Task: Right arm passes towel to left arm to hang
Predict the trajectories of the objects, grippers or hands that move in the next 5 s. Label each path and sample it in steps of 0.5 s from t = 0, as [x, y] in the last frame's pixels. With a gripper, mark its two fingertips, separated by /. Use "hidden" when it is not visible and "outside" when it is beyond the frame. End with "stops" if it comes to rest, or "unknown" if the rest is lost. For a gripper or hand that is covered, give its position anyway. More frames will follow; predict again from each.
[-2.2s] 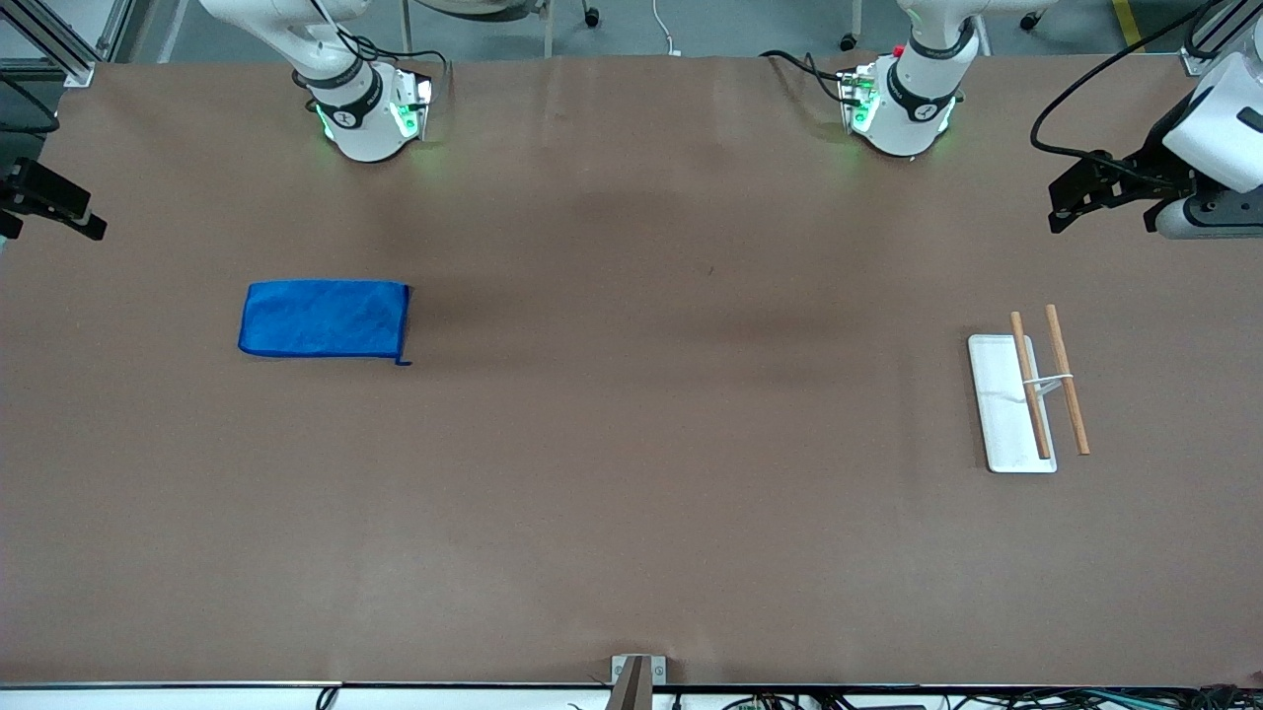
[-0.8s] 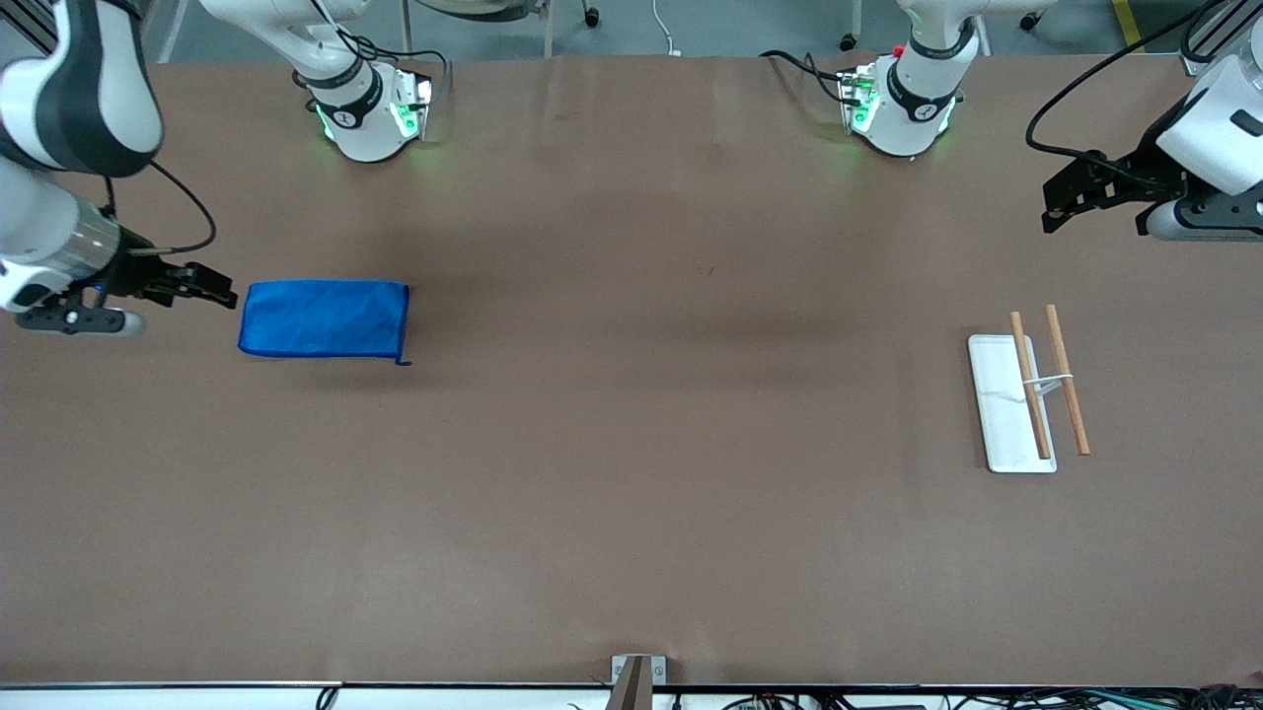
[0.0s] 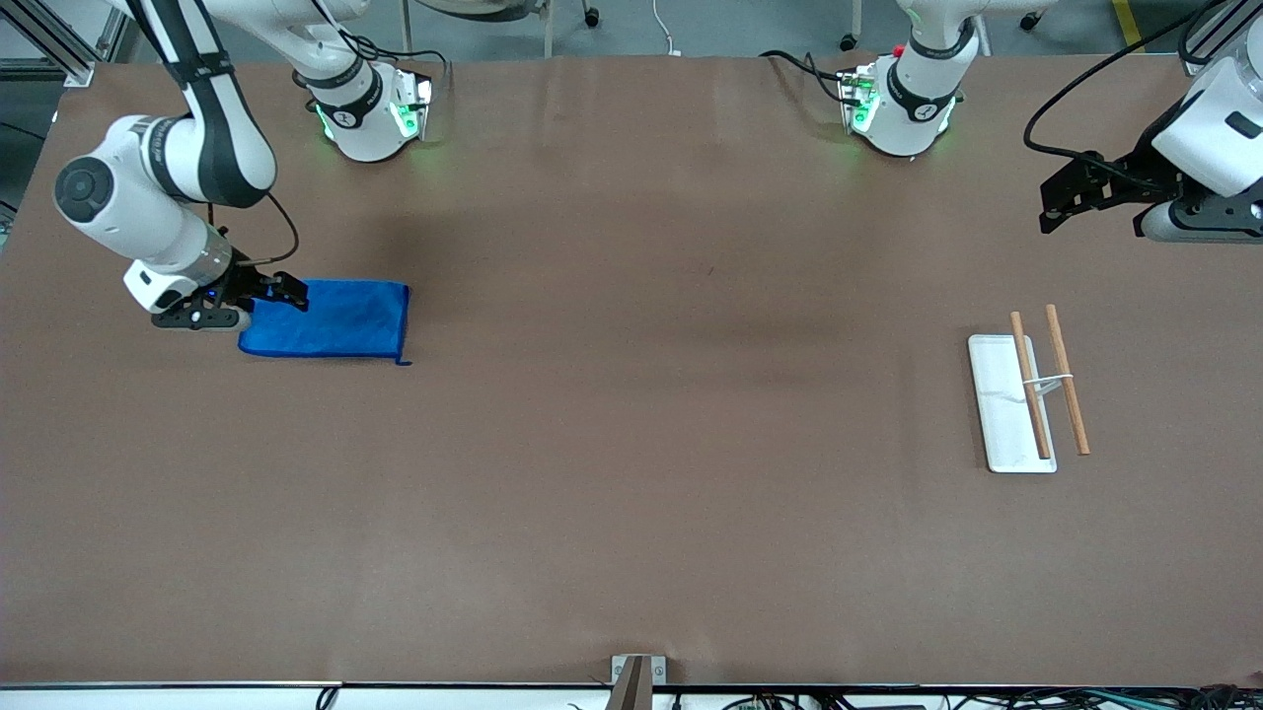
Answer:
blue towel: [324, 319] [324, 319] [325, 319] [331, 319] [341, 316] [351, 313] [365, 314] [408, 316] [494, 302] [574, 286] [635, 274]
robot's left gripper: [1044, 228]/[1130, 231] [1042, 229]/[1128, 232] [1040, 229]/[1125, 233] [1033, 229]/[1119, 233] [1033, 230]/[1118, 234] [1034, 230]/[1119, 234] [1029, 229]/[1114, 234] [959, 258]/[1029, 272] [872, 297]/[905, 316] [813, 326]/[809, 358] [748, 317]/[729, 342]
robot's right gripper: [252, 305]/[302, 304] [282, 315]/[328, 314] [298, 315]/[335, 313] [313, 316]/[328, 315] [321, 313]/[327, 312] [328, 300]/[334, 300] [341, 298]/[347, 297] [376, 299]/[381, 297] [472, 282]/[473, 278] [554, 274]/[552, 272] [628, 259]/[624, 257]

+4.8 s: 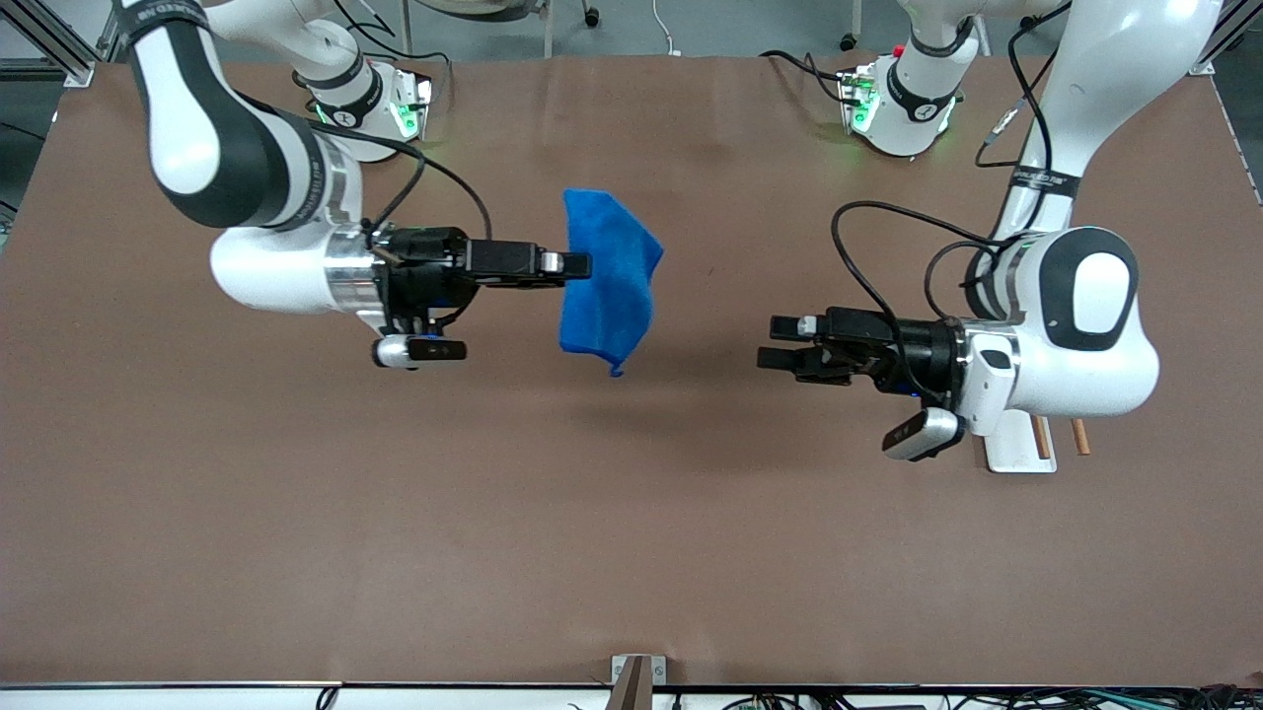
blue towel: [608, 278] [665, 270] [671, 265] [674, 262] [675, 264] [680, 267] [692, 277] [724, 307] [786, 364] [860, 399] [976, 382]
robot's left gripper: [772, 328]/[759, 356] [731, 315]/[709, 335] [716, 309]/[695, 323] [724, 293]/[704, 306] [721, 283]/[706, 294] [713, 287]/[709, 290] [725, 296]/[725, 297] [760, 319]/[760, 319] [828, 355]/[828, 355] [909, 374]/[910, 374] [992, 364]/[992, 363]
robot's right gripper: [593, 264]/[590, 262] [656, 252]/[652, 250] [666, 241]/[662, 239] [664, 247]/[660, 245] [664, 248]/[660, 246] [664, 248]/[660, 246] [664, 251]/[657, 247] [641, 292]/[630, 274] [567, 372]/[592, 355] [439, 417]/[480, 405] [250, 411]/[305, 410]

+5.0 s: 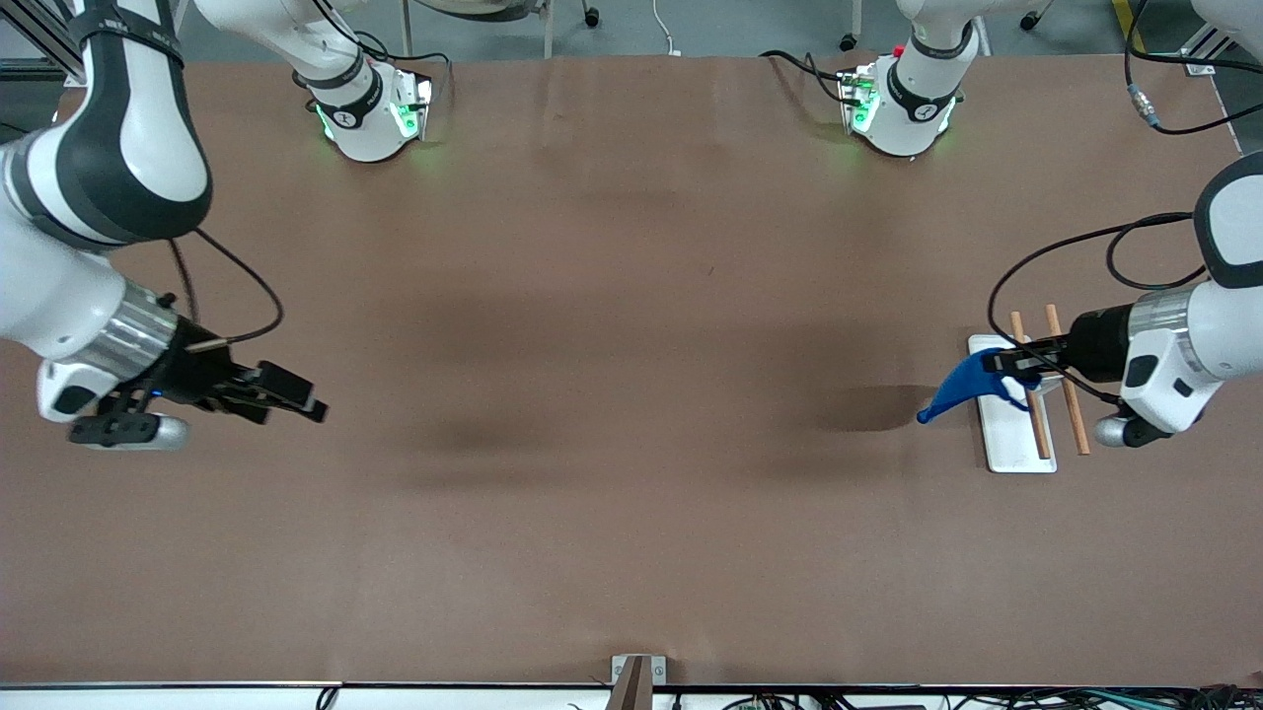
blue towel: [975, 383] [990, 366] [969, 354] [994, 353] [1009, 362] [1029, 368] [1051, 371] [1073, 373] [1057, 374] [1039, 376] [1030, 377]
robot's left gripper: [984, 364]/[985, 364] [1036, 348]/[1037, 347] [1022, 331]/[1022, 330] [1049, 327]/[1049, 326] [1075, 337]/[1076, 335] [1111, 360]/[1112, 359] [1143, 368]/[1145, 367] [1179, 365]/[1181, 364] [1173, 371]/[1176, 369] [1177, 370]/[1180, 369] [1177, 379]/[1196, 370]
robot's right gripper: [263, 414]/[316, 413] [122, 346]/[194, 351] [57, 245]/[132, 253] [28, 206]/[105, 214] outside/[64, 206] outside/[55, 216] outside/[76, 221] stops

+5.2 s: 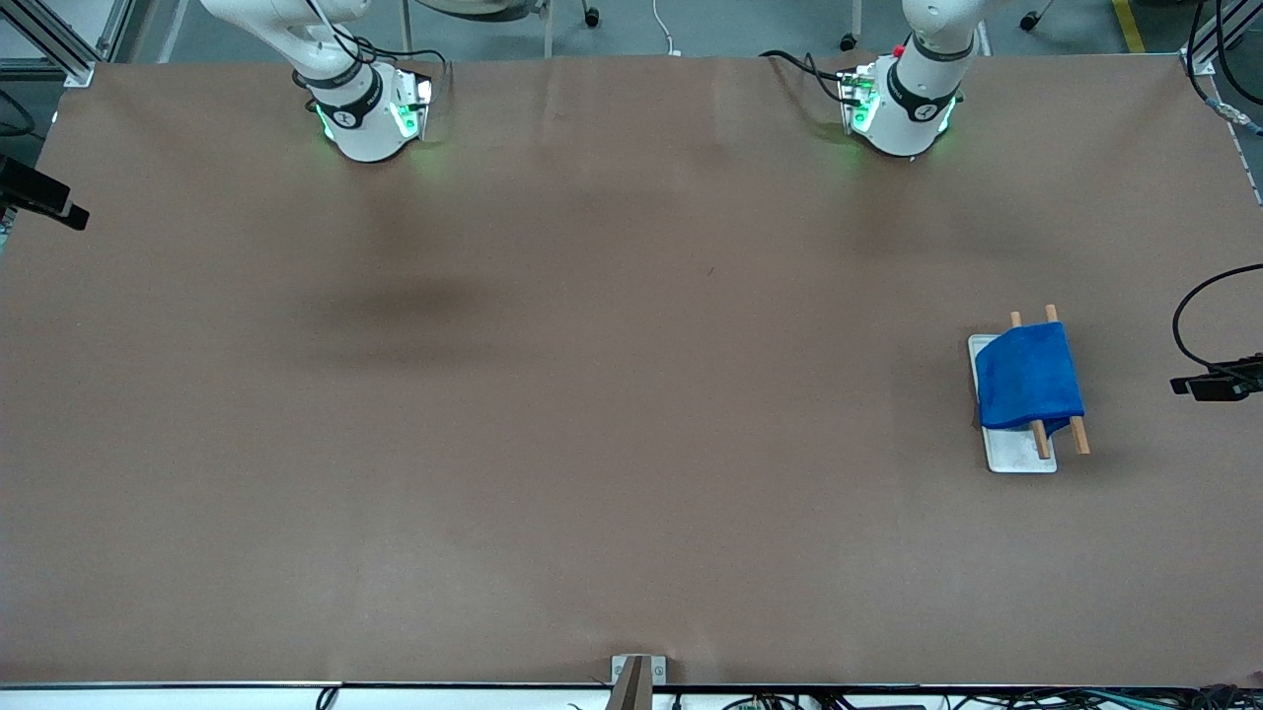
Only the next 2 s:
robot's left gripper: [1176, 386]/[1207, 373] [1190, 390]/[1246, 376] [1185, 369]/[1254, 360] [1107, 307]/[1188, 303] [1076, 229]/[1167, 226]

